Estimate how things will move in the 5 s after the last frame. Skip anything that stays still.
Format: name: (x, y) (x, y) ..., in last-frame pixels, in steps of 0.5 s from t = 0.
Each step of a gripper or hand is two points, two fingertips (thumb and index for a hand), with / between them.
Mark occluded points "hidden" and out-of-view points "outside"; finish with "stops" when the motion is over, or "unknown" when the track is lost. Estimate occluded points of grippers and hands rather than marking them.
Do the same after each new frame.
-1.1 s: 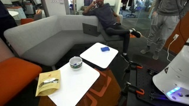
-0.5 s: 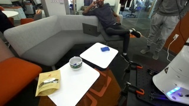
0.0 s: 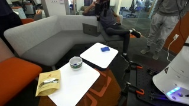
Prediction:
white and green mug with marker: (76, 63) (76, 63) (76, 63) (76, 63) (76, 63) (76, 63) (76, 63) (76, 64) (77, 63) (80, 59) (83, 57)
dark-clothed bystander's hand: outside (14, 15)/(18, 19) outside (2, 18)/(5, 22) outside outside outside outside (4, 19)/(7, 23) outside outside
gripper: (105, 16)/(99, 20) (89, 33)/(83, 36) (85, 38)/(80, 40) (85, 39)/(80, 42) (85, 49)/(80, 52) (84, 54)/(77, 57) (83, 58)/(77, 61) (81, 59)/(79, 60) (81, 60)/(80, 60) (82, 54)/(81, 54) (88, 54)/(87, 55)

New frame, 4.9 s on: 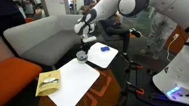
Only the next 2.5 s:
white and green mug with marker: (82, 57) (85, 57) (92, 57) (97, 58) (99, 59) (100, 59)
gripper: (87, 54)/(86, 54) (91, 55)/(90, 55) (98, 55)/(97, 55) (104, 57)/(103, 57) (106, 58)/(105, 58) (106, 56)/(103, 56)

